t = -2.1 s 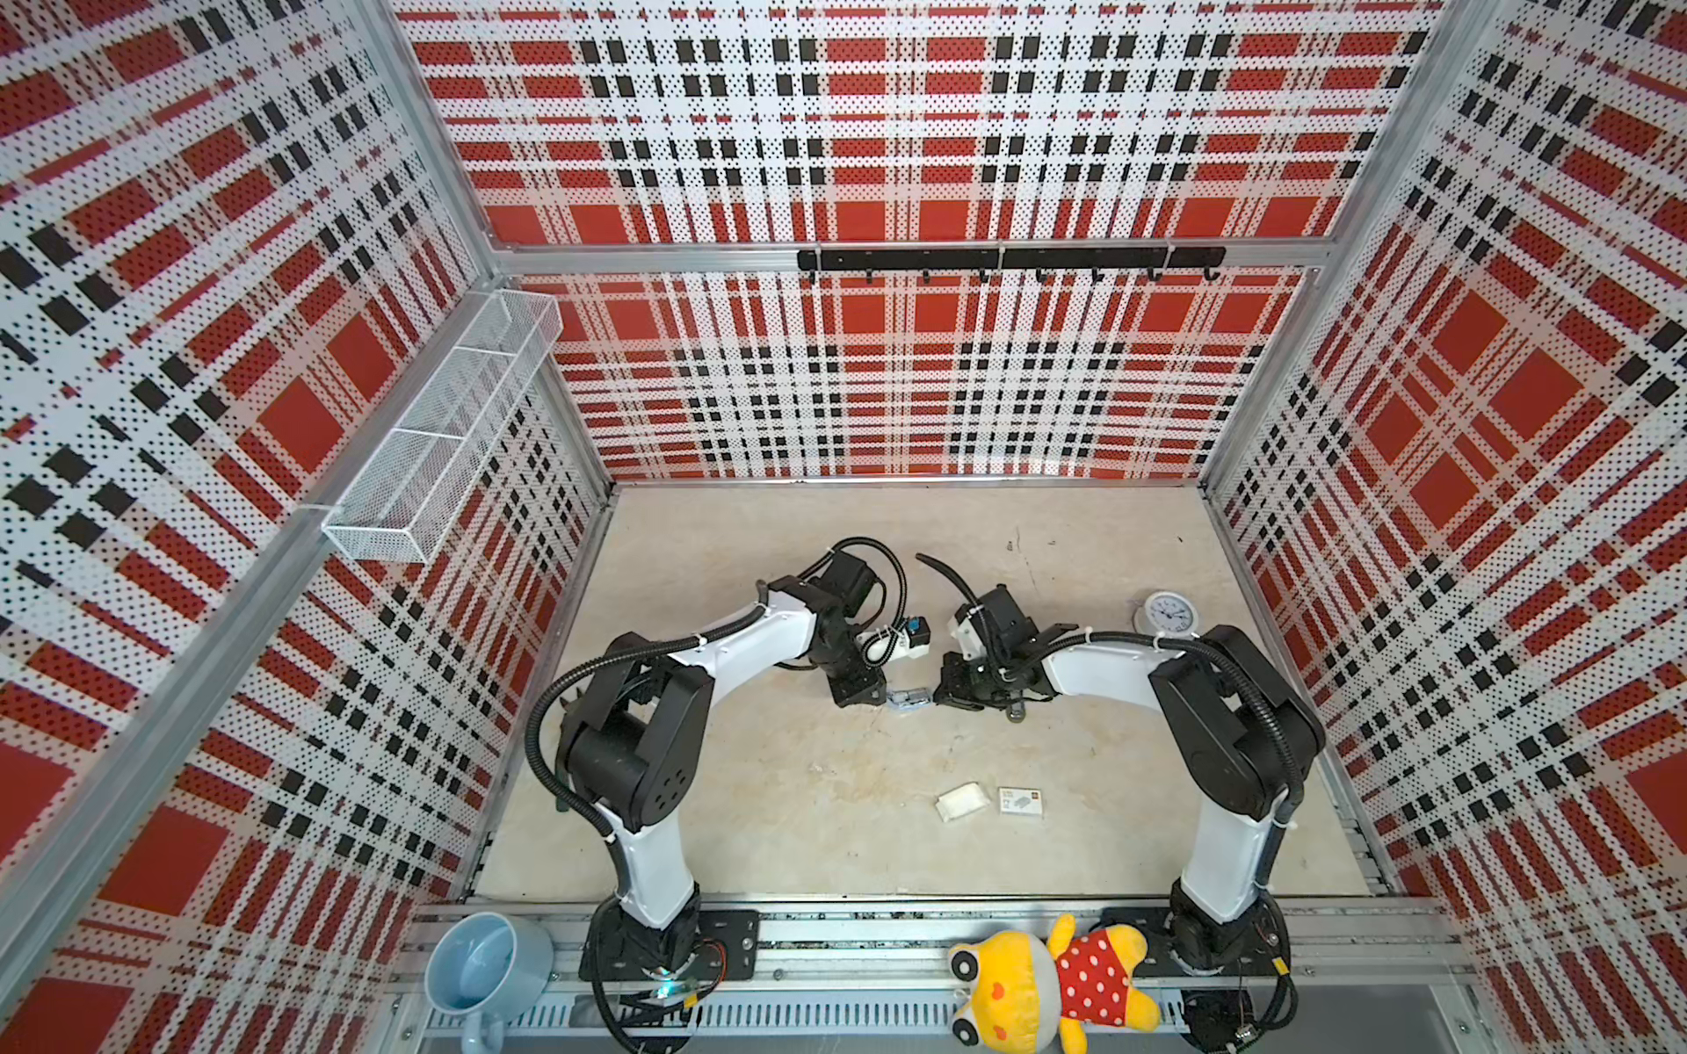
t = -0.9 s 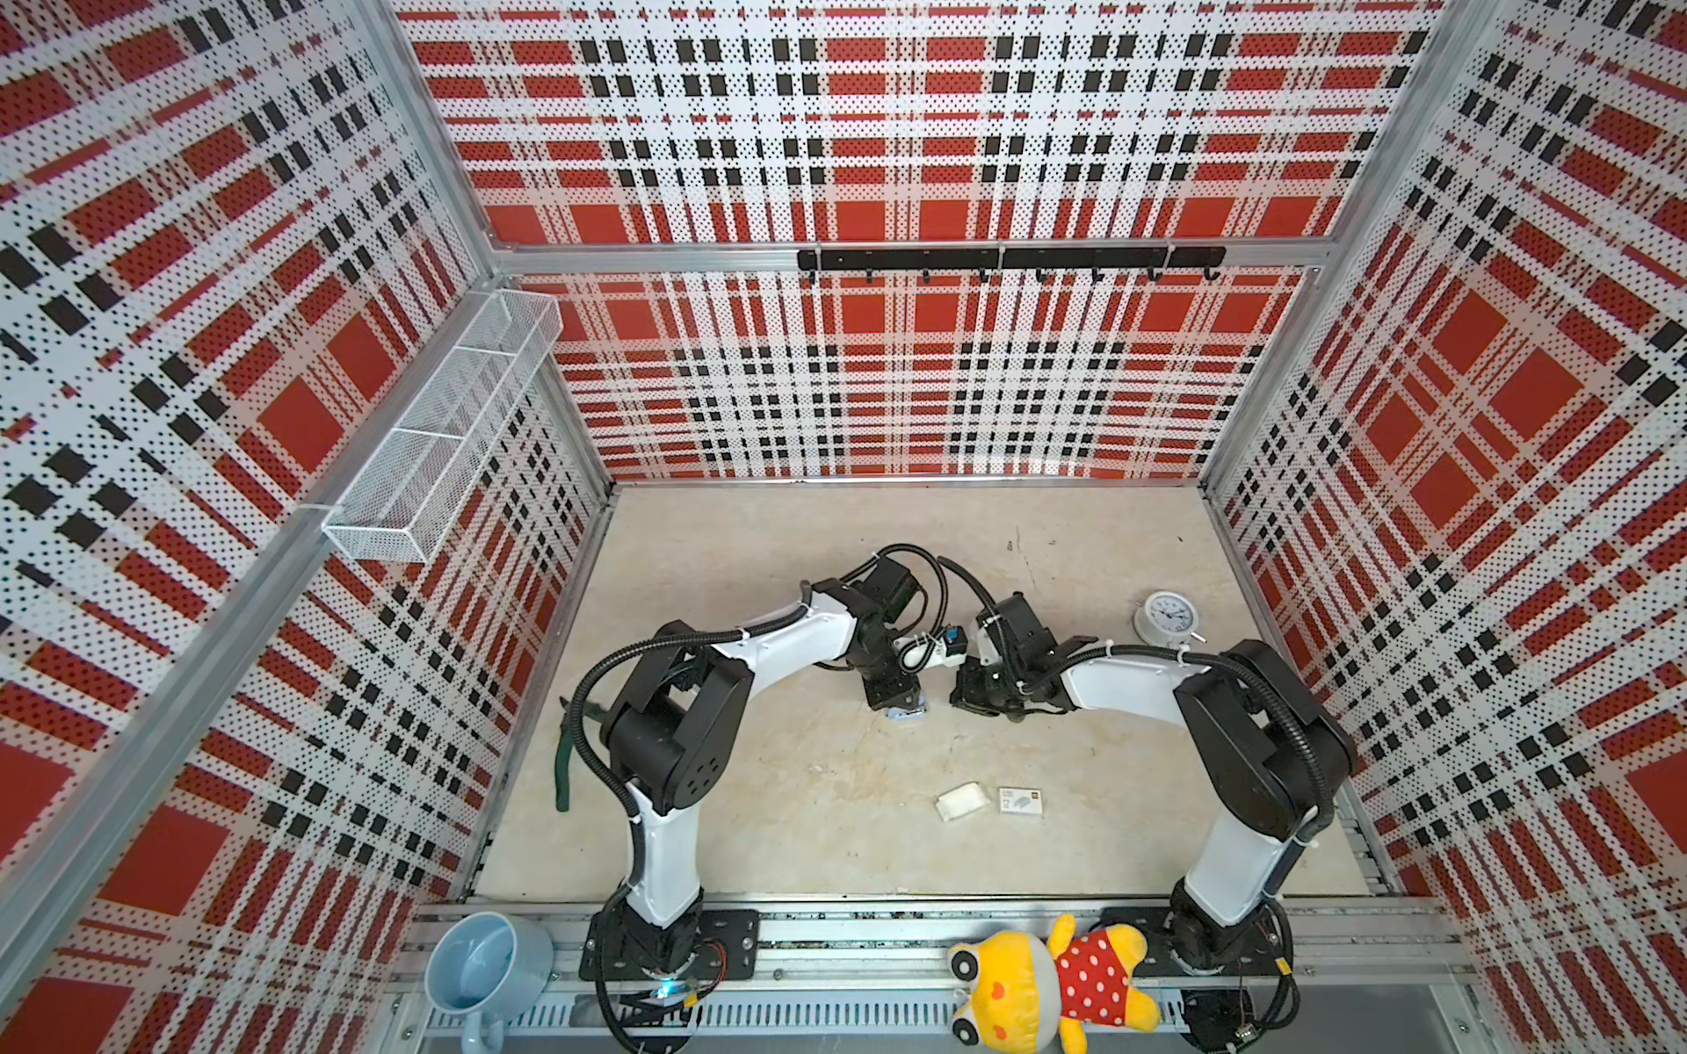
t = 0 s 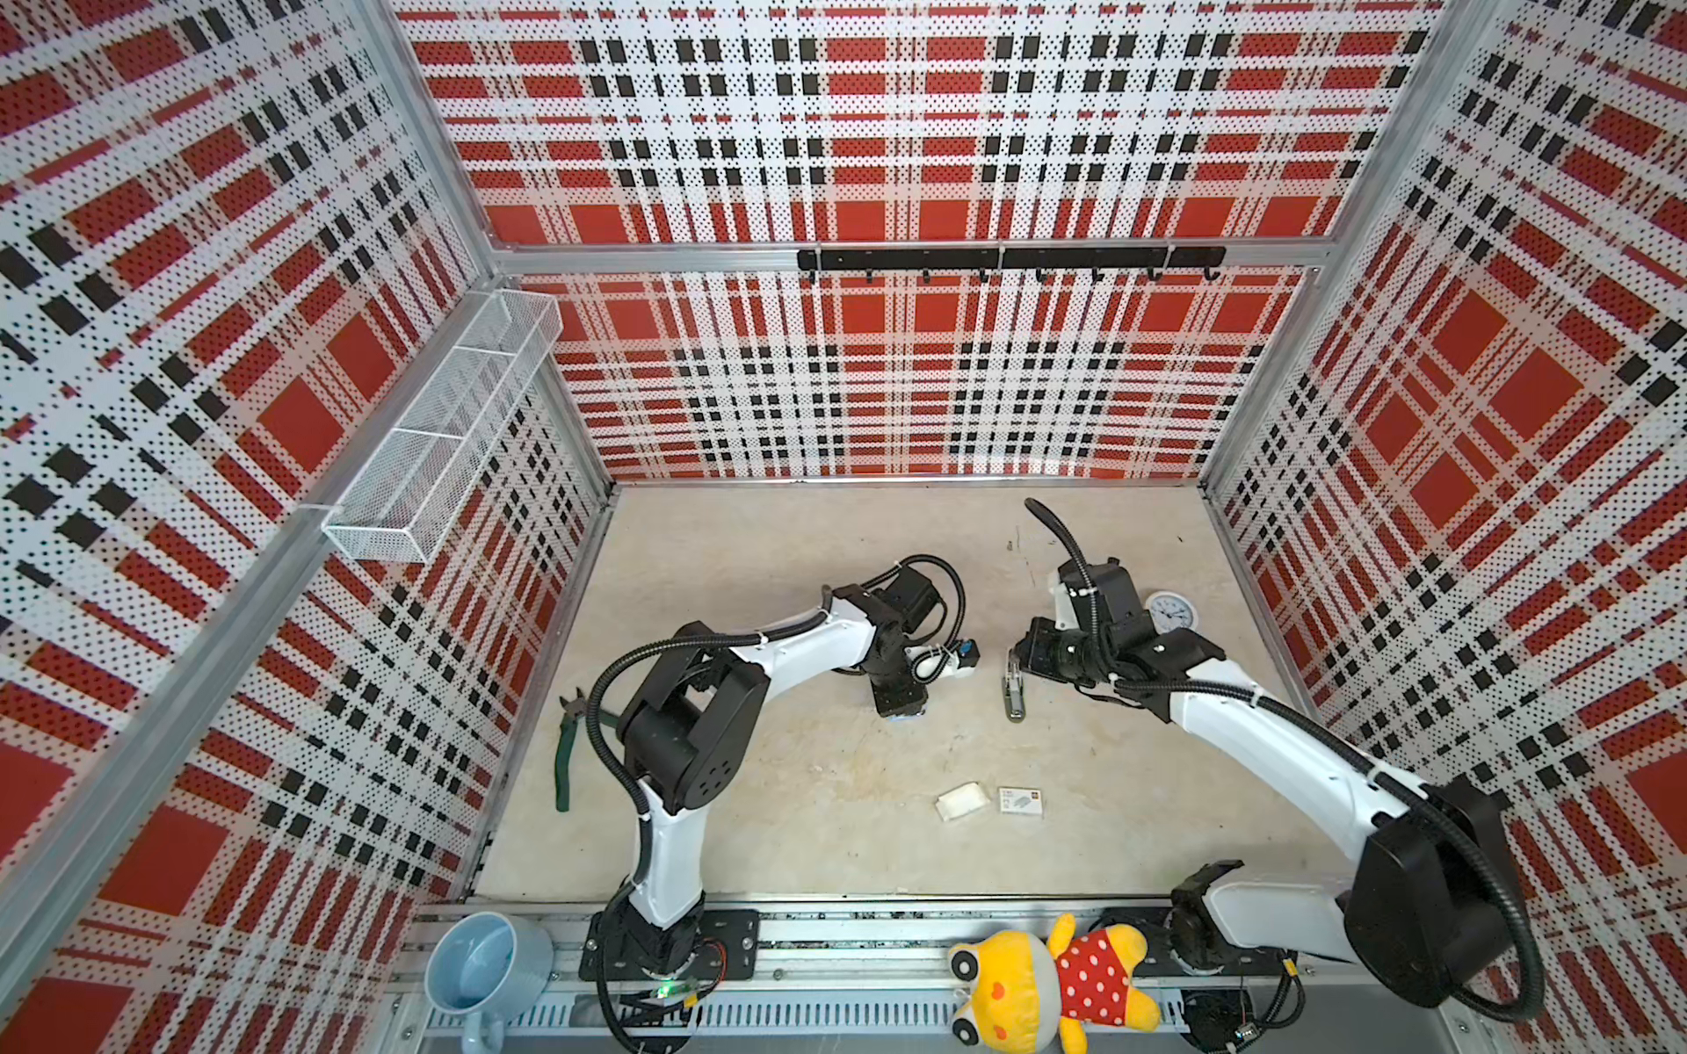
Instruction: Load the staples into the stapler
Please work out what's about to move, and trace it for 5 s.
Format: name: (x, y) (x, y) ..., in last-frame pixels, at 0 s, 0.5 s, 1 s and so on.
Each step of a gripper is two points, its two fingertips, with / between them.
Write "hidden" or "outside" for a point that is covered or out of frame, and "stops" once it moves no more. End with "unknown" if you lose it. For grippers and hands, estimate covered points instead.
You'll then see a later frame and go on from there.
robot's left gripper: (913, 698)/(916, 712) (915, 699)/(917, 713) (913, 697)/(915, 711) (911, 695)/(914, 712) (901, 692)/(905, 722) (897, 673)/(905, 715) (853, 632)/(872, 675) (834, 637)/(856, 676) (828, 634)/(852, 671) (812, 614)/(839, 646) (761, 588)/(792, 611)
robot's right gripper: (1016, 649)/(1019, 650) (1040, 686)/(1042, 687) (1041, 688)/(1046, 690) (1041, 687)/(1049, 689) (1039, 687)/(1051, 691) (1020, 696)/(1047, 701) (997, 686)/(1024, 688) (994, 689)/(1015, 689) (992, 692)/(1007, 690) (952, 730)/(966, 723) (905, 746)/(917, 735)

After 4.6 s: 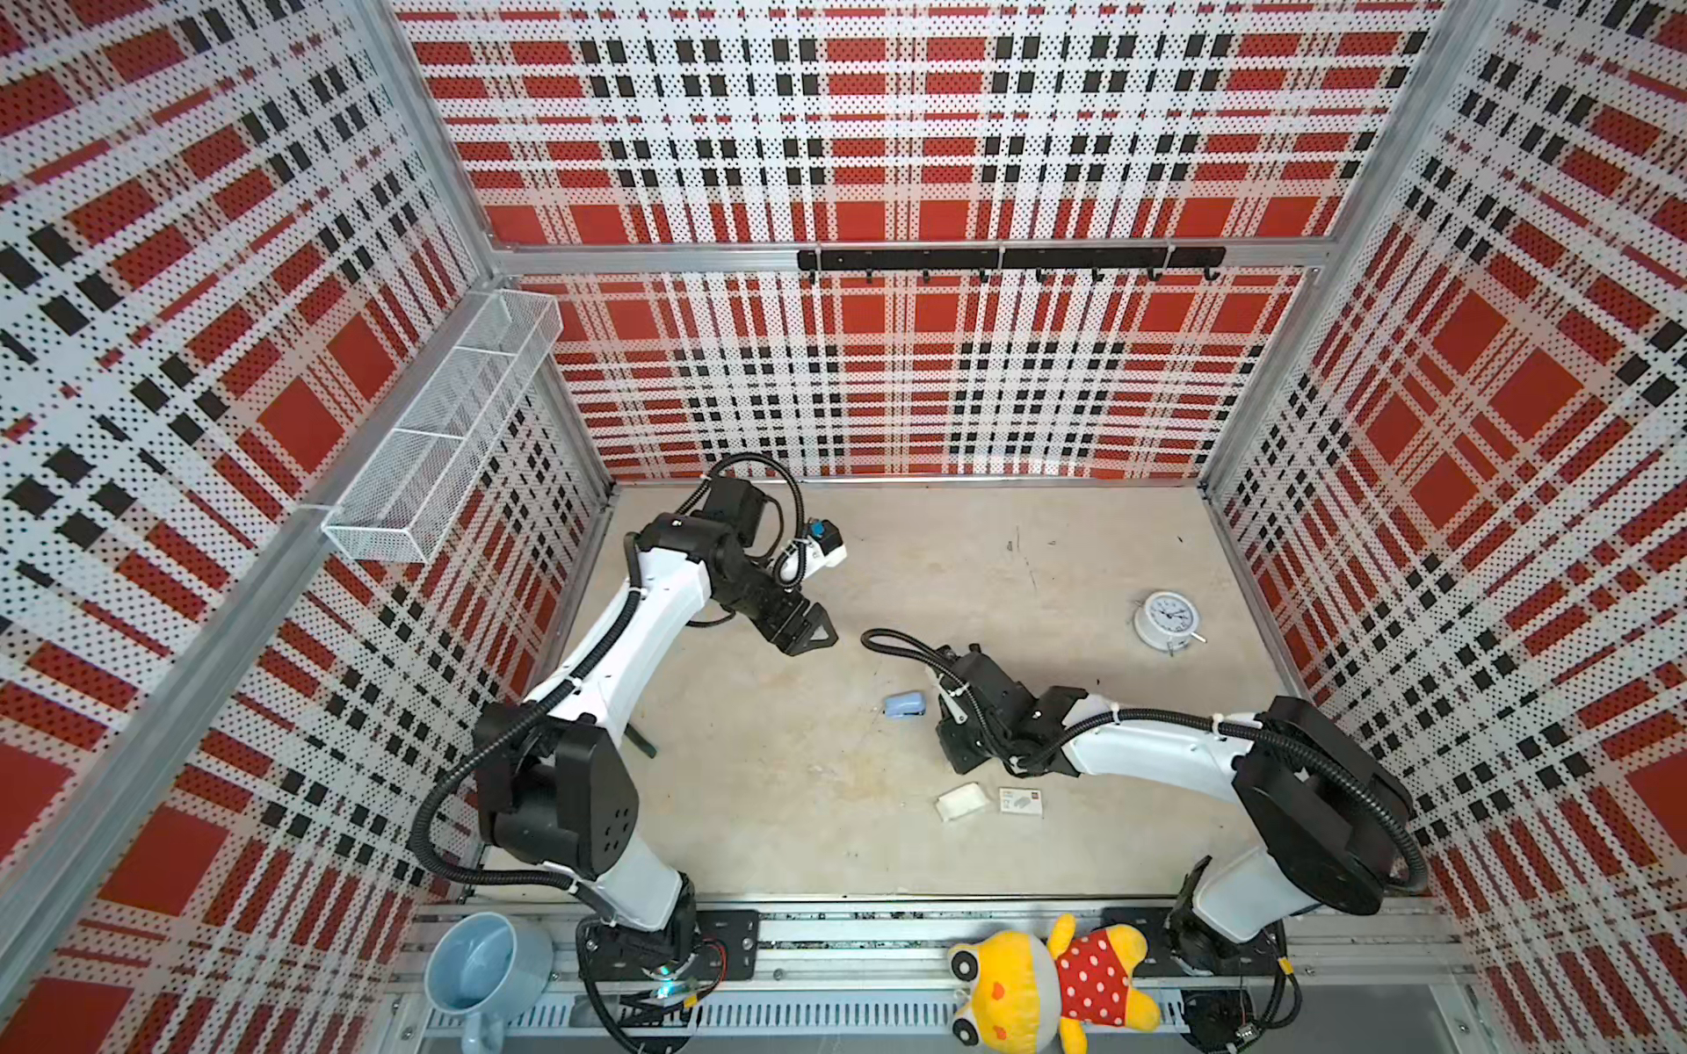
robot's left gripper: (806, 610)/(833, 639) (755, 585)/(786, 608) (753, 595)/(785, 615) (756, 595)/(787, 616) (766, 600)/(795, 624) (773, 603)/(800, 628) (784, 610)/(809, 637) (787, 656)/(809, 685) (832, 710)/(836, 753) (839, 714)/(837, 756) (851, 715)/(849, 753)
robot's right gripper: (944, 735)/(957, 727) (899, 751)/(910, 739) (881, 761)/(894, 745) (885, 748)/(904, 730) (895, 779)/(906, 772) (892, 796)/(901, 793) (904, 776)/(914, 774) (914, 770)/(923, 767) (942, 757)/(953, 757) (935, 762)/(945, 763) (931, 745)/(938, 747)

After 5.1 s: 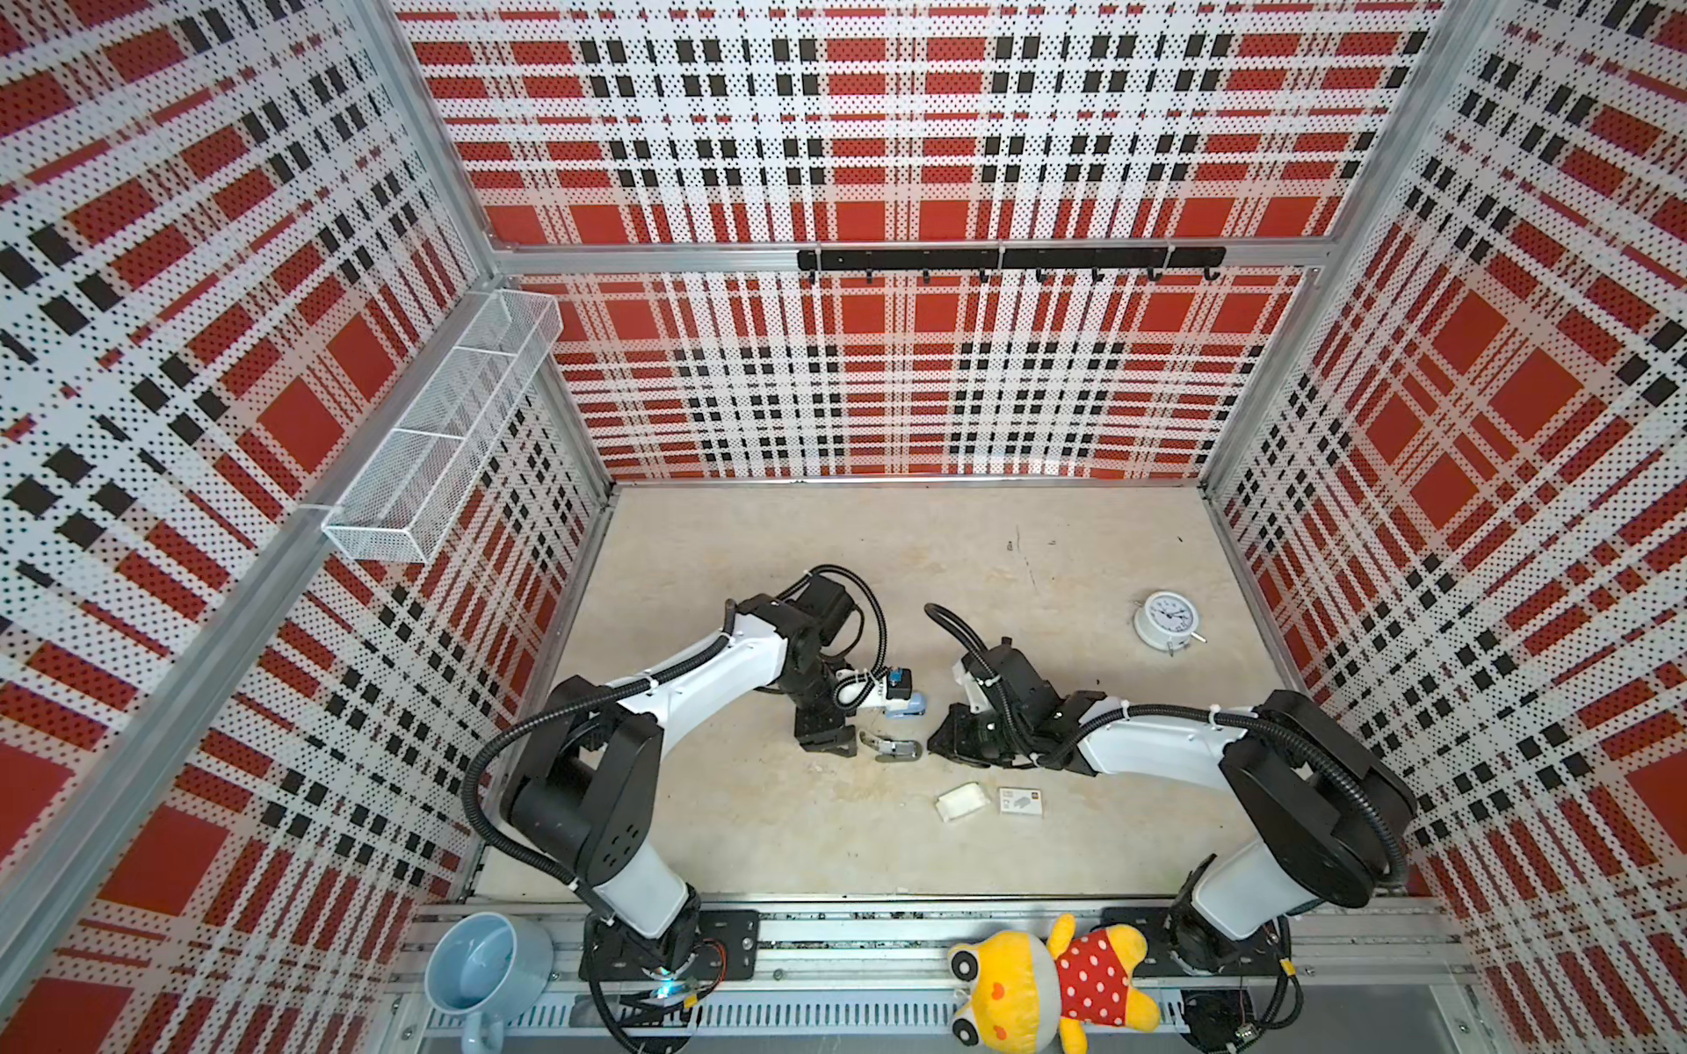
robot's left gripper: (854, 717)/(852, 754) (859, 728)/(857, 757) (860, 734)/(859, 753) (860, 736)/(859, 750) (862, 737)/(862, 751) (871, 735)/(871, 749) (885, 730)/(886, 744) (903, 731)/(904, 744) (908, 734)/(908, 748) (918, 737)/(918, 751) (921, 741)/(921, 754)
robot's right gripper: (930, 744)/(937, 746) (928, 746)/(935, 748) (930, 750)/(937, 752) (928, 748)/(934, 749) (925, 750)/(931, 751) (922, 748)/(927, 749) (922, 747)/(927, 748) (926, 742)/(931, 744) (940, 735)/(945, 736) (987, 708)/(993, 711) (1026, 700)/(1031, 703)

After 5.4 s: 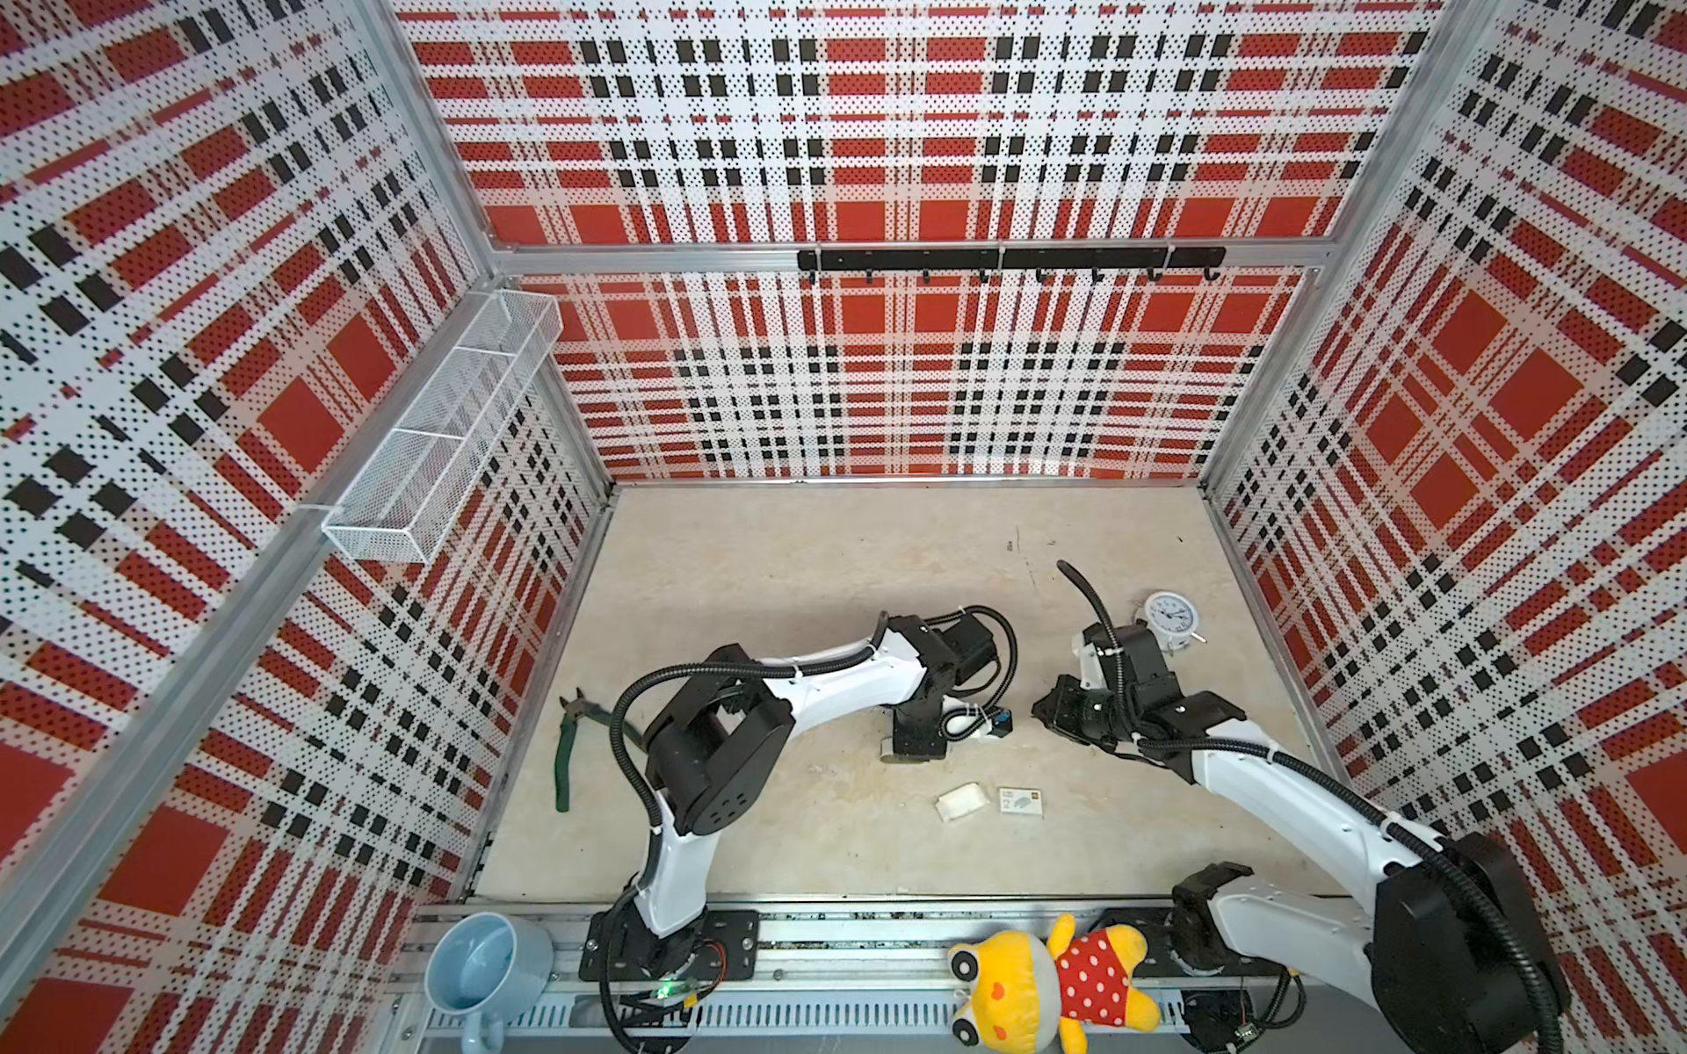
robot's left gripper: (921, 741)/(920, 755) (919, 741)/(919, 754) (918, 743)/(917, 756) (919, 738)/(919, 752) (914, 728)/(914, 743) (907, 718)/(908, 738) (905, 707)/(906, 741) (871, 650)/(888, 704) (775, 628)/(815, 673) (717, 650)/(770, 668) (679, 624)/(737, 629)
robot's right gripper: (1034, 708)/(1039, 710) (1041, 715)/(1046, 718) (1045, 714)/(1050, 717) (1048, 716)/(1053, 718) (1048, 716)/(1054, 719) (1048, 716)/(1054, 719) (1047, 715)/(1054, 719) (1035, 674)/(1068, 681) (1023, 625)/(1081, 623) (1072, 629)/(1137, 622) (1093, 625)/(1158, 622)

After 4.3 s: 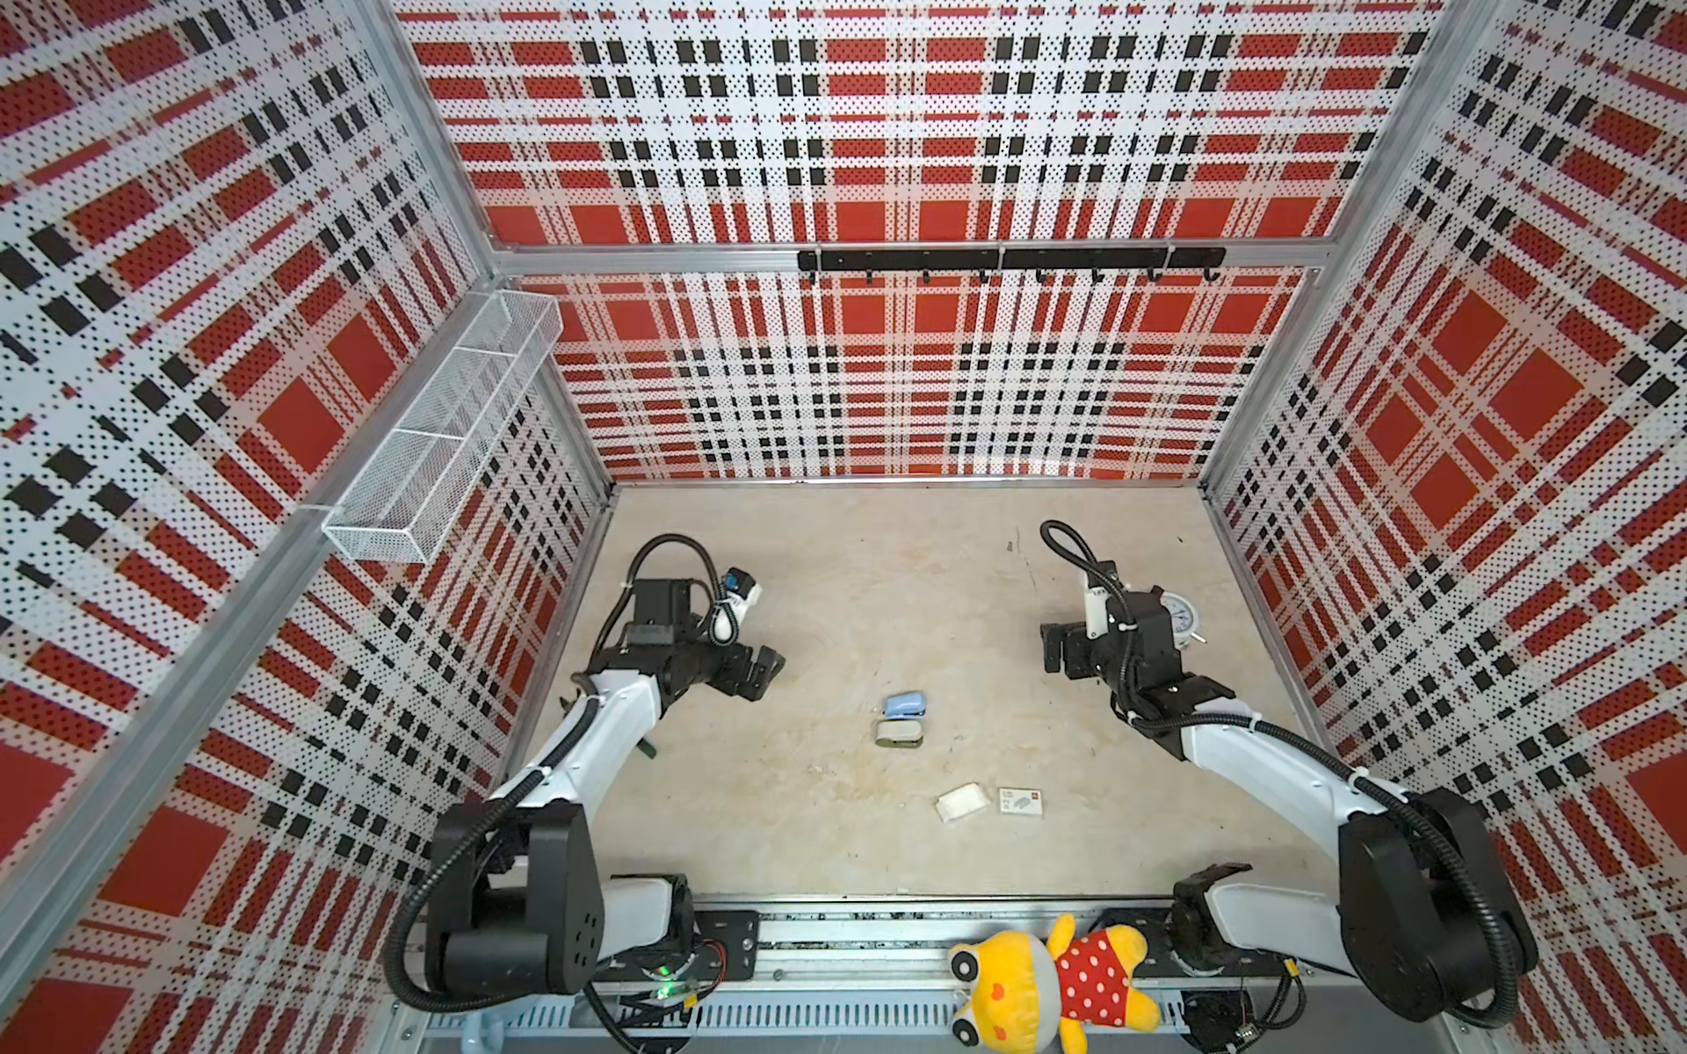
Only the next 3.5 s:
robot's left gripper: (732, 637)/(782, 662) (685, 640)/(743, 649) (681, 623)/(737, 626) (702, 607)/(760, 617) stops
robot's right gripper: (1046, 626)/(1108, 618) (1094, 636)/(1159, 633) (1091, 629)/(1154, 625) (1109, 611)/(1173, 616) stops

